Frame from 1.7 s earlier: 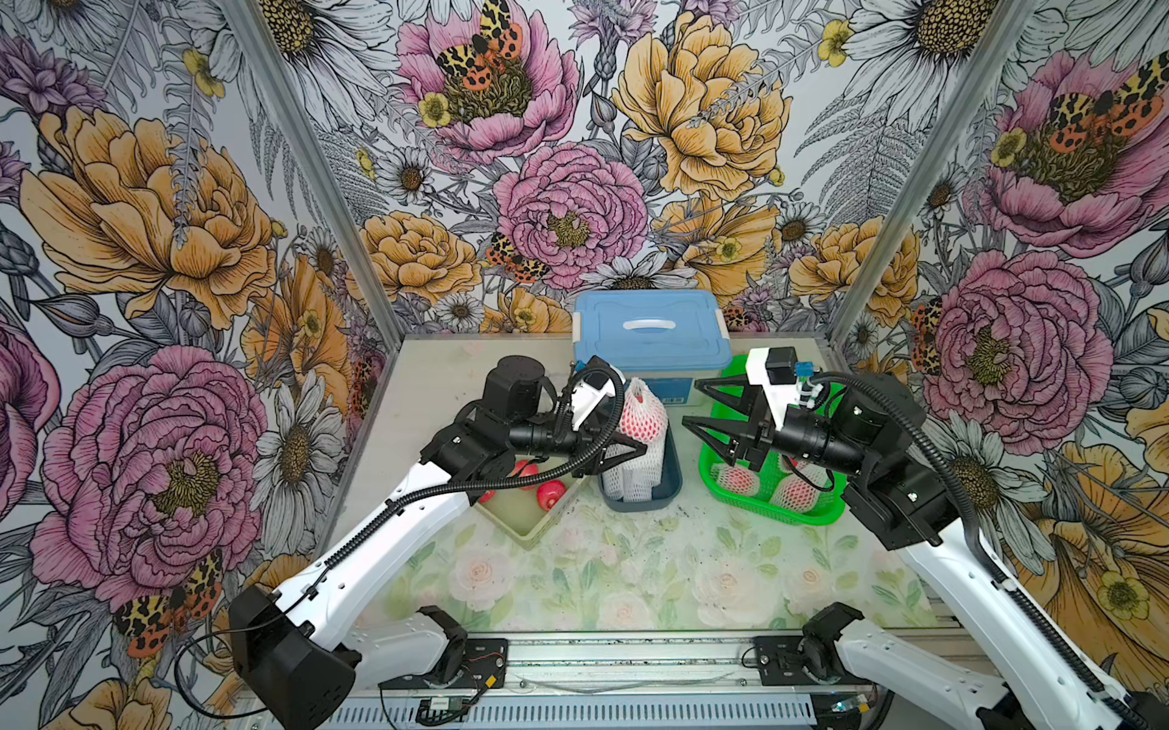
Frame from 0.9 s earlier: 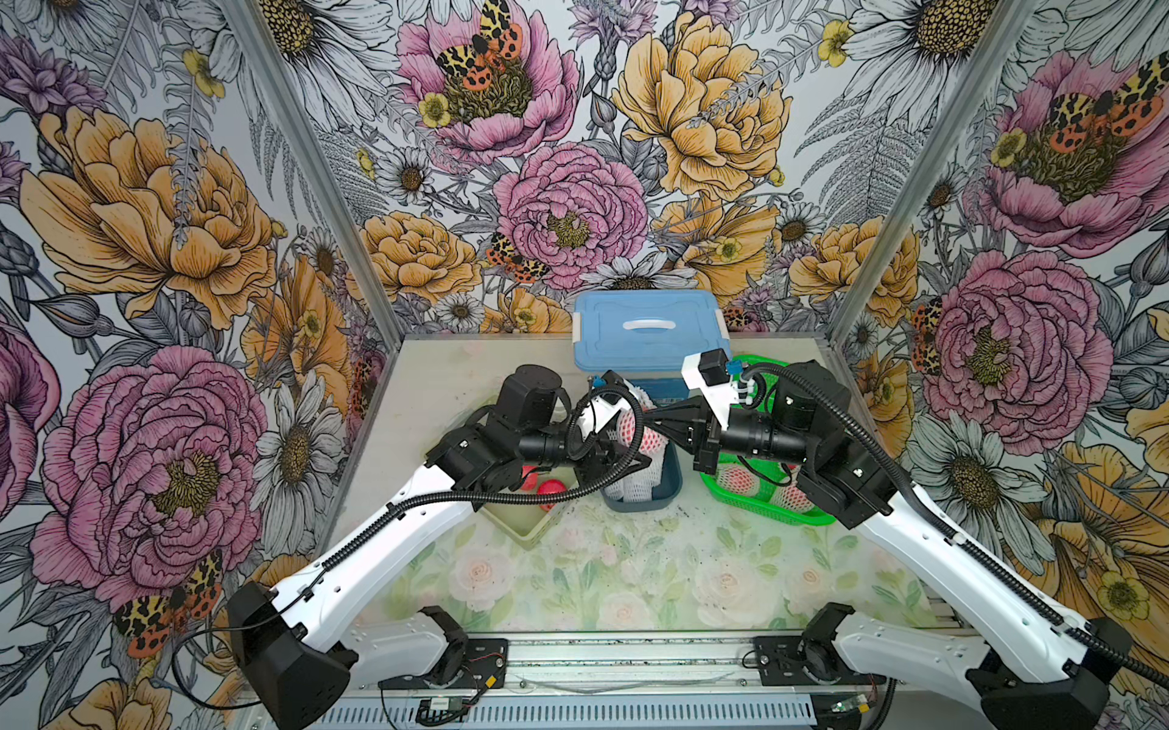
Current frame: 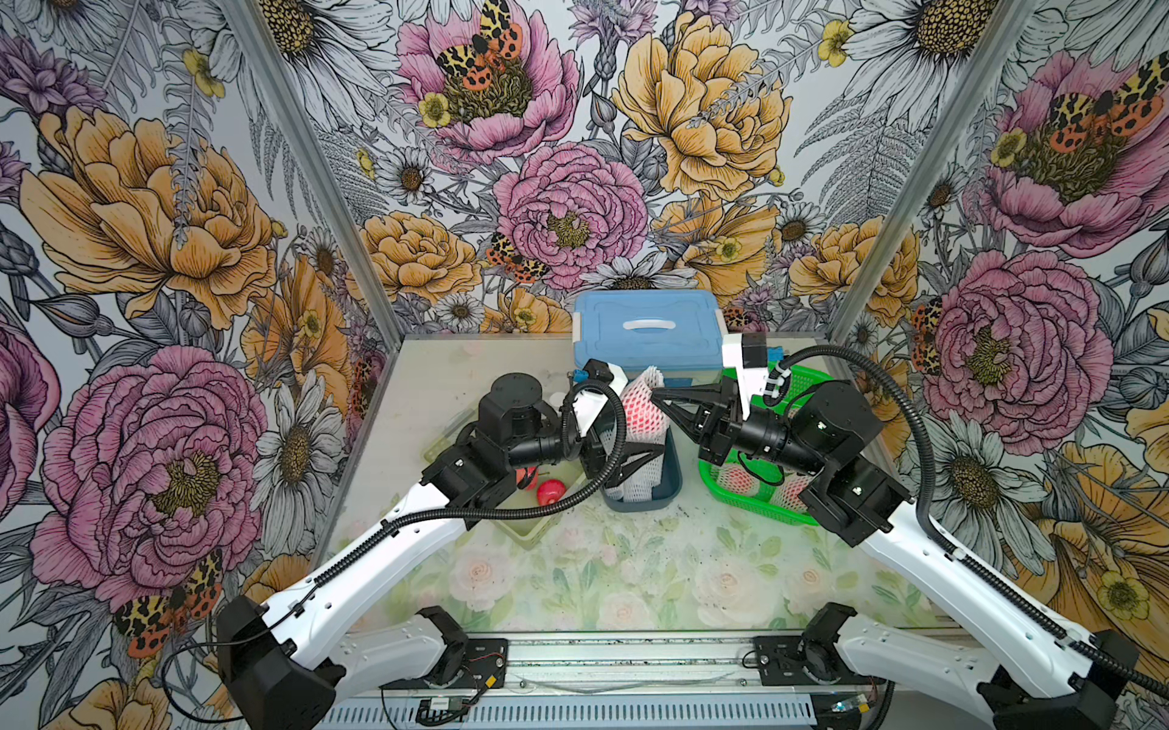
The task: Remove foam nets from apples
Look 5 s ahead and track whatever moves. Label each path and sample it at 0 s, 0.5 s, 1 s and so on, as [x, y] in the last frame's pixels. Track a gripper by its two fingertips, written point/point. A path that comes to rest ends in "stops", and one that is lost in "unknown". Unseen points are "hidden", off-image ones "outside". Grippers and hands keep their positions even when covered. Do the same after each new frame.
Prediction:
red apple: [643, 412] [644, 404] [646, 403] [652, 415] [658, 423] [658, 429] [655, 420] [654, 410] [658, 427] [663, 445] [662, 445]
white foam net: [643, 407] [645, 400] [648, 399] [652, 411] [656, 419] [656, 426] [651, 421] [648, 413] [652, 431] [655, 449] [654, 449]
robot's left gripper: [637, 403]/[662, 449] [646, 419]/[653, 433] [648, 428]/[648, 429] [653, 447]/[654, 448] [651, 444]/[652, 445] [641, 417]/[666, 467] [652, 426]/[667, 456] [657, 435]/[659, 440] [658, 449]/[659, 450] [658, 470]/[658, 471] [658, 477]/[658, 478]
robot's right gripper: [652, 395]/[653, 394] [652, 400]/[660, 381] [661, 410]/[681, 384] [664, 403]/[676, 384] [662, 410]/[665, 404] [663, 411]/[663, 410] [649, 425]/[649, 424] [656, 425]/[669, 400] [691, 394]/[710, 368] [674, 454]/[686, 423] [652, 478]/[667, 432]

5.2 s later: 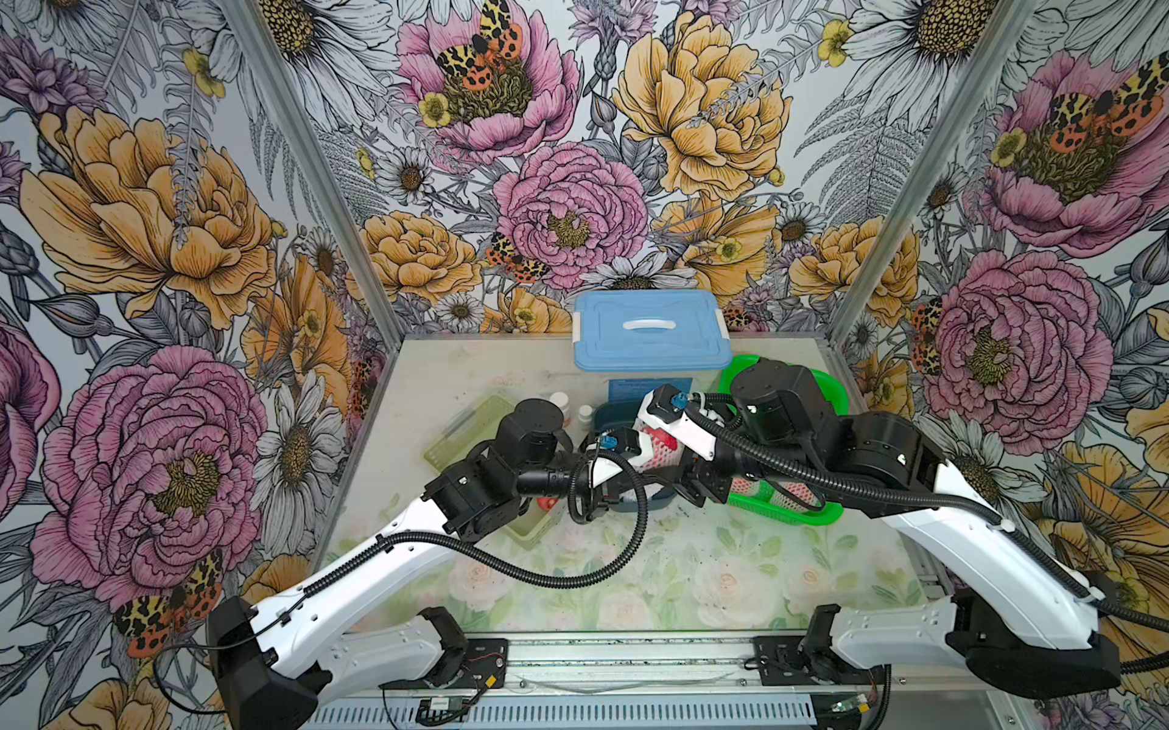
red apple: [661, 445] [663, 445] [662, 450] [661, 455] [657, 458] [686, 446] [700, 424] [620, 427] [549, 446] [546, 464] [548, 467]
white foam net: [654, 449] [653, 450] [651, 454] [649, 457] [644, 460] [656, 451] [633, 414] [515, 379] [467, 374] [477, 376] [562, 405]
robot's left gripper: [657, 477]/[657, 478] [657, 475]/[657, 477] [656, 475]/[657, 476] [656, 473]/[656, 475] [653, 475]/[654, 477] [652, 471]/[652, 473] [642, 456]/[643, 458] [521, 393]/[522, 393] [481, 393]/[483, 393] [496, 395]/[497, 395] [591, 427]/[592, 427]
robot's right gripper: [646, 473]/[663, 427] [673, 461]/[692, 413] [664, 457]/[676, 423] [657, 474]/[667, 431] [646, 479]/[656, 436] [674, 460]/[686, 423] [694, 443]/[711, 408] [608, 429]/[626, 406] [531, 455]/[549, 438] [538, 448]/[574, 422] [669, 397]/[712, 390]

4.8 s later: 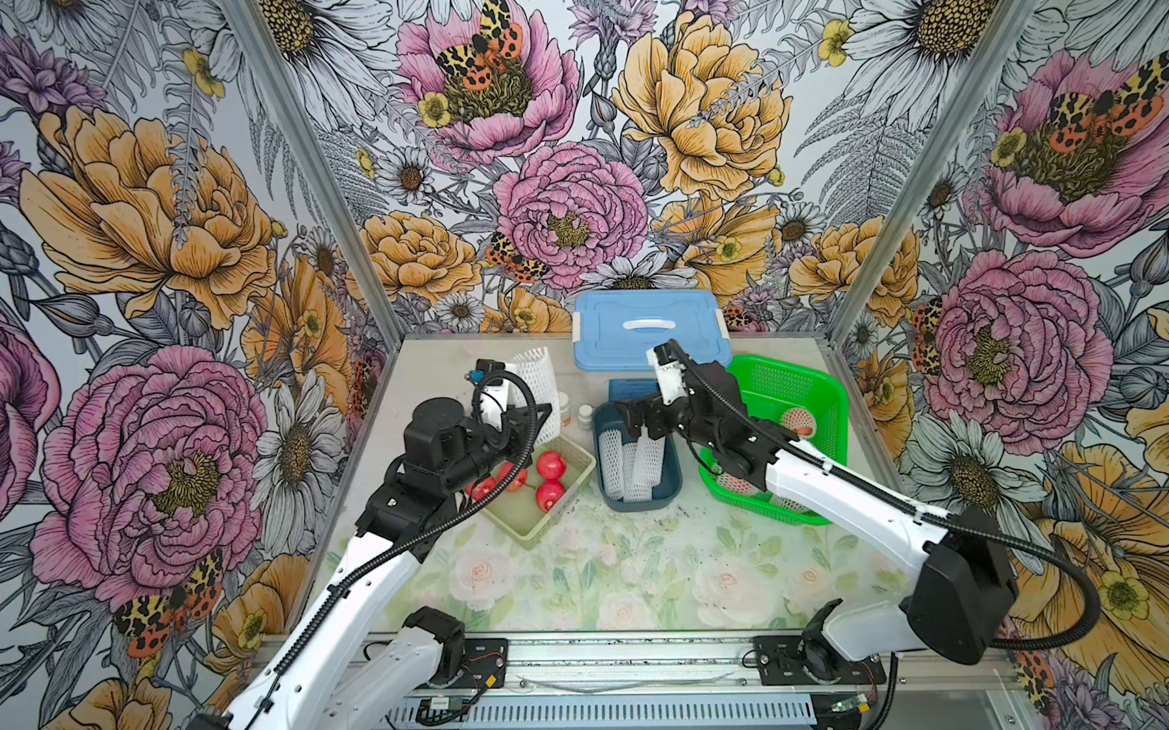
white foam net: [533, 389] [605, 429] [656, 456] [669, 460] stops
robot's left gripper: [549, 408]/[550, 408] [634, 448]/[638, 449] [643, 448]/[661, 451] [612, 426]/[643, 430] [589, 416]/[626, 423] [581, 416]/[619, 427] stops
robot's right gripper: [614, 404]/[655, 388] [719, 400]/[763, 406] [667, 417]/[691, 420] [673, 412]/[698, 418] [769, 391]/[805, 409] [791, 404]/[834, 419] [777, 422]/[810, 429] [786, 405]/[809, 409] [762, 389]/[800, 395] [763, 418]/[805, 425] [763, 423]/[794, 428]

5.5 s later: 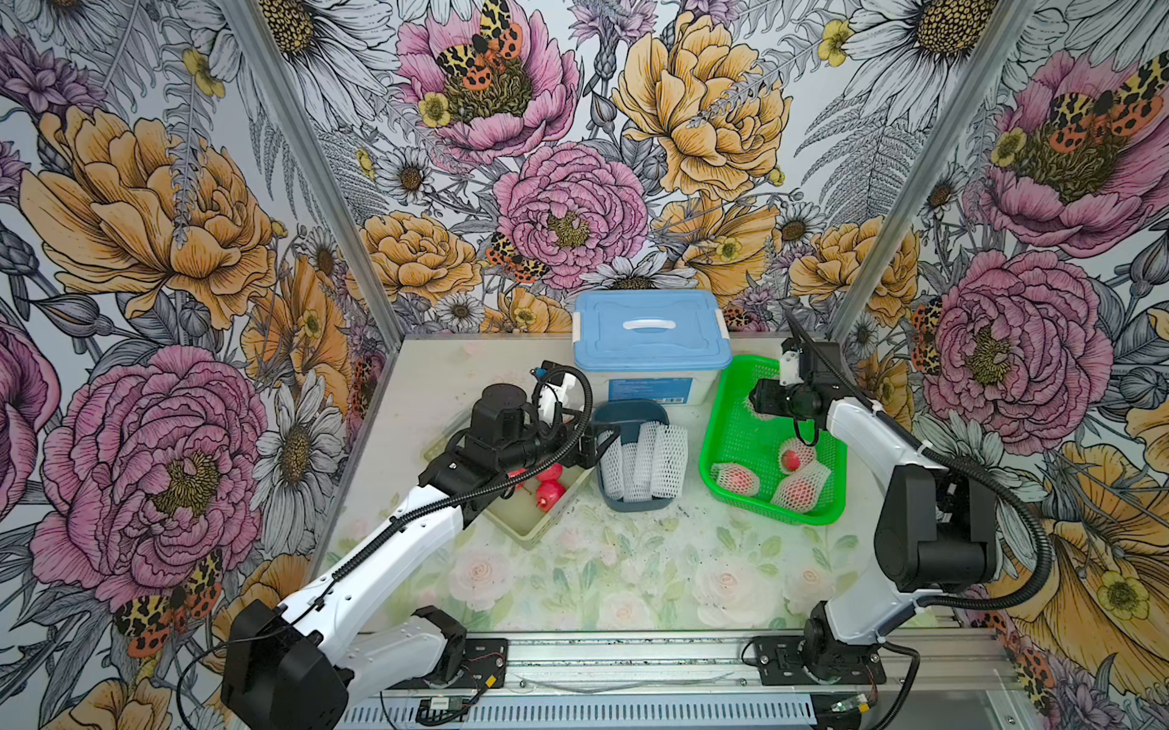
red apple: [763, 403] [719, 399] [674, 395] [665, 388] [659, 396] [656, 398] [648, 399] [642, 401] [641, 400] [633, 394] [623, 401]
white foam net: [763, 403] [722, 398] [680, 392] [674, 385] [667, 391] [663, 392] [657, 394] [653, 396] [652, 394] [646, 387] [659, 385]
robot's left gripper: [583, 416]/[619, 430] [599, 421]/[633, 440] [625, 415]/[652, 441] [614, 390]/[629, 406] [633, 395]/[640, 406] [634, 395]/[643, 408] [633, 396]/[646, 412] [636, 400]/[648, 414] [631, 397]/[643, 410] [622, 391]/[633, 404] [617, 398]/[628, 412]
robot's right gripper: [752, 395]/[777, 398] [678, 395]/[690, 392] [661, 394]/[660, 393] [669, 376]/[657, 378] [655, 390]/[647, 391] [652, 392]/[646, 393] [645, 394]/[640, 394] [637, 398]/[634, 396] [645, 393]/[642, 390] [668, 379]/[666, 377] [687, 369]/[686, 369]

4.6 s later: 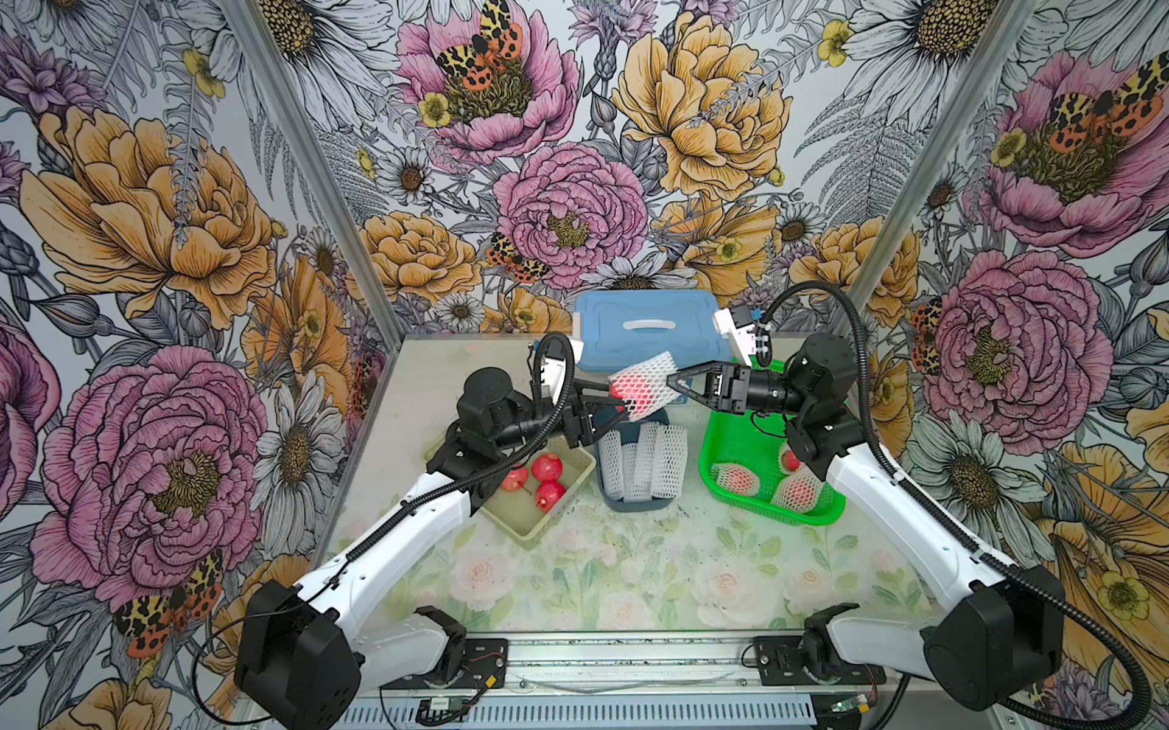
red apple: [632, 392] [621, 403] [586, 409] [614, 418] [583, 427] hidden hidden hidden hidden hidden hidden
white foam net: [645, 385] [663, 385] [667, 387] [656, 398] [621, 431] [625, 465] [632, 459] [639, 453] [634, 465] [637, 458] [639, 457]
red apple: [511, 476] [511, 476] [511, 476] [511, 476] [511, 476] [502, 502] stops
robot's left gripper: [622, 392]/[633, 405] [613, 400]/[625, 413] [577, 410]/[592, 414] [603, 418]/[618, 426] [568, 434]/[590, 430] [519, 465]/[549, 451] [526, 442]/[557, 432] [544, 435]/[574, 431] [548, 431]/[579, 429] stops
robot's right gripper: [668, 379]/[666, 378] [689, 367]/[689, 367] [706, 365]/[706, 366] [679, 378]/[680, 378] [630, 412]/[632, 413] [574, 431]/[576, 431] [614, 389]/[615, 390] [646, 431]/[649, 431] [634, 440]/[650, 440] [645, 412]/[673, 409] [766, 409]/[809, 417]

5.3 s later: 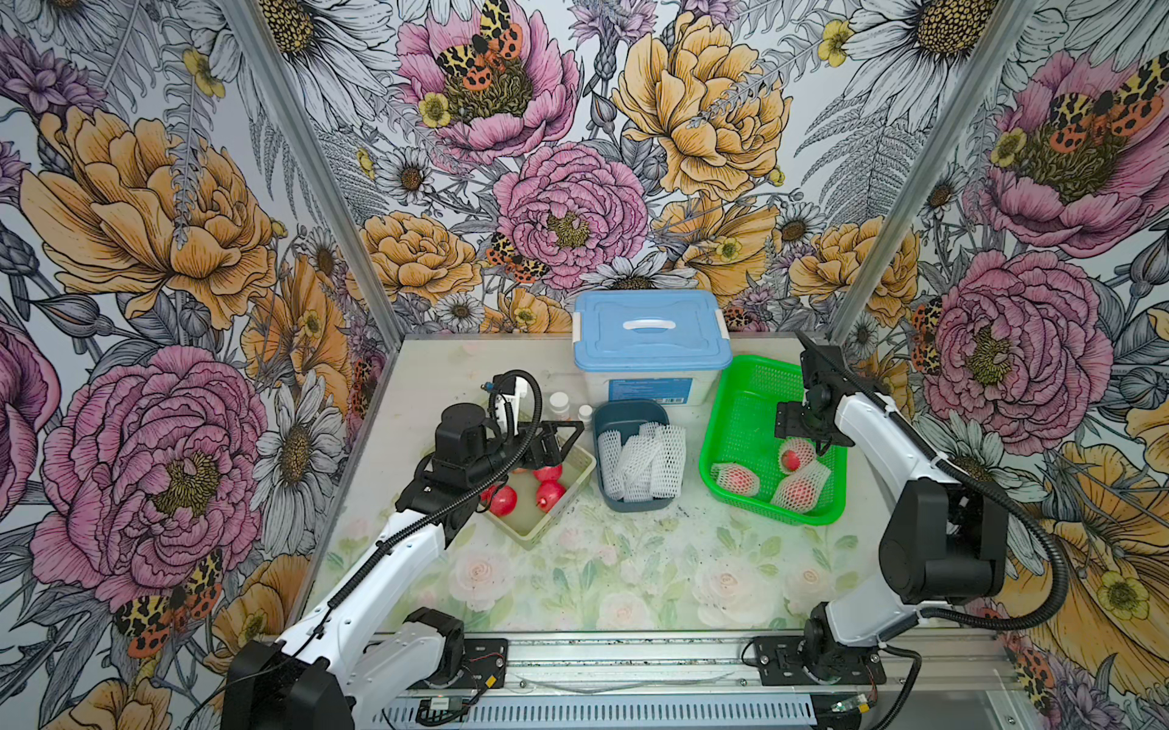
apple in foam net: [796, 456] [794, 456] [766, 446] [700, 420] [664, 428] [645, 449] [642, 476] [639, 504] [637, 547] [633, 554] [632, 562]
apple in foam net: [798, 489] [797, 488] [794, 480] [787, 462] hidden hidden hidden [784, 451] stops
robot's left gripper: [551, 426]/[582, 427] [550, 425]/[581, 426] [550, 425]/[581, 427] [593, 416]/[620, 427] [614, 426]/[637, 422] [629, 433]/[637, 430] [622, 433]/[622, 433] [635, 499]/[635, 499] [629, 536]/[629, 536] [627, 533]/[628, 534] [629, 541]/[637, 545]
robot's right gripper: [785, 429]/[831, 435] [776, 456]/[814, 458] [769, 441]/[796, 441] [695, 418]/[715, 407] [648, 449]/[661, 424] [635, 460]/[647, 430] [628, 459]/[643, 429] [633, 522]/[647, 495] [633, 563]/[651, 532] [629, 559]/[647, 528] [622, 555]/[634, 536]

